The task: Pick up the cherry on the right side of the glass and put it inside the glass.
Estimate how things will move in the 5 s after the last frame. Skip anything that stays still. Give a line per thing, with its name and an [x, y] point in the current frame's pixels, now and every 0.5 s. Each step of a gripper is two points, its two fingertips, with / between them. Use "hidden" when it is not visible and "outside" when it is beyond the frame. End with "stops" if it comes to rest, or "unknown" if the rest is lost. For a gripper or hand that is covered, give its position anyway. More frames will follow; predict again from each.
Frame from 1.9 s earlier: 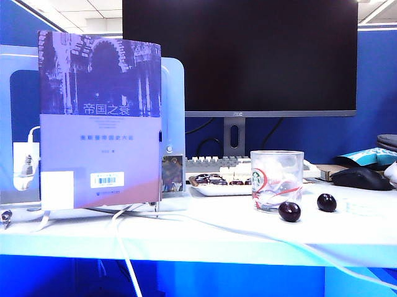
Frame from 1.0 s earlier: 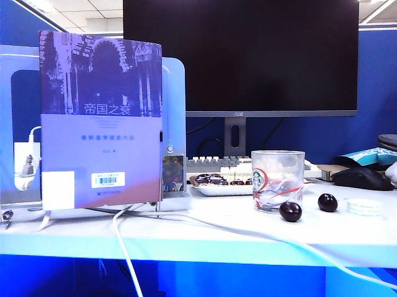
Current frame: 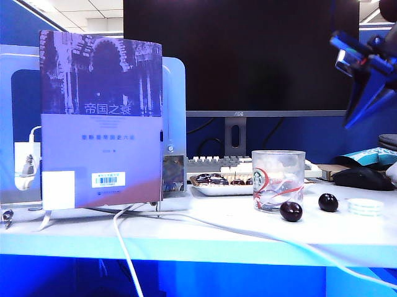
roll of clear tape: [365, 207] [365, 207] [365, 207] [365, 207] [365, 207] [365, 207] [365, 207] [365, 207] [371, 209] [375, 210] [375, 210]
robot's right gripper: [344, 125]/[347, 126] [333, 128]/[374, 145] [320, 160]/[360, 174] [320, 169]/[358, 179] [322, 185]/[360, 193] [322, 190]/[358, 197] [320, 190]/[351, 196] [319, 192]/[349, 197] [321, 195]/[347, 198] [324, 207]/[347, 210] [320, 204]/[343, 206]

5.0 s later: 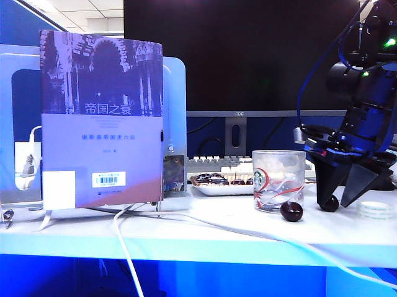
robot's right gripper: [320, 204]/[343, 206] [322, 204]/[339, 206] [322, 204]/[339, 206] [314, 186]/[330, 188] [311, 176]/[333, 179] [316, 180]/[339, 184] [319, 192]/[341, 196] [317, 191]/[339, 195] [318, 204]/[341, 208] [321, 203]/[335, 206] [322, 204]/[334, 206]

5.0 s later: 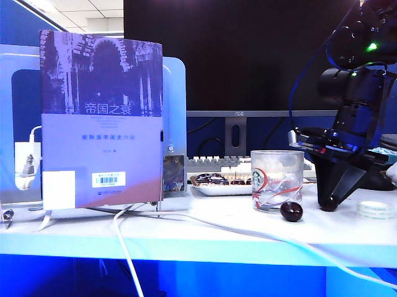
dark cherry: [328, 202] [324, 184] [320, 146] [296, 120] [278, 124] [281, 166] [285, 190] stops
robot's right gripper: [322, 204]/[334, 206] [318, 189]/[329, 191] [314, 150]/[325, 152] [291, 118]/[301, 123] [272, 105]/[281, 115] [270, 133]/[287, 146] [277, 133]/[280, 136] [297, 52]/[297, 53] outside outside outside

